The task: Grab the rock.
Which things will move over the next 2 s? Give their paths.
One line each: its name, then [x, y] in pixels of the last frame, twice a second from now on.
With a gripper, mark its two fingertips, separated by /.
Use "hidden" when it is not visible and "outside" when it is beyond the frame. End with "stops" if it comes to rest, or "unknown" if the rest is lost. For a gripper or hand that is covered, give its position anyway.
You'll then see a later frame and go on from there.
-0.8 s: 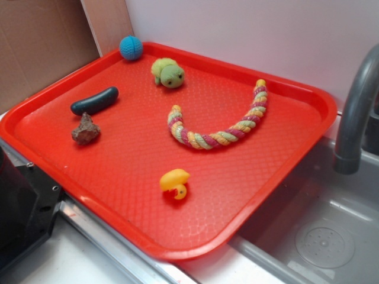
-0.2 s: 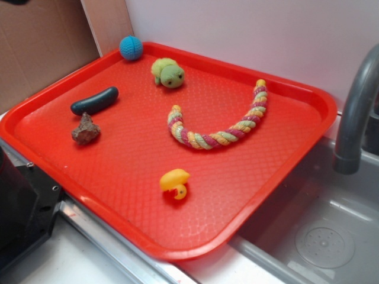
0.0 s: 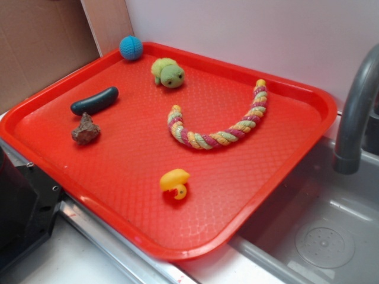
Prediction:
robot's right gripper: outside [97, 20]/[133, 36] [99, 98]/[128, 117] [77, 118]/[105, 139] [68, 119]/[98, 138]

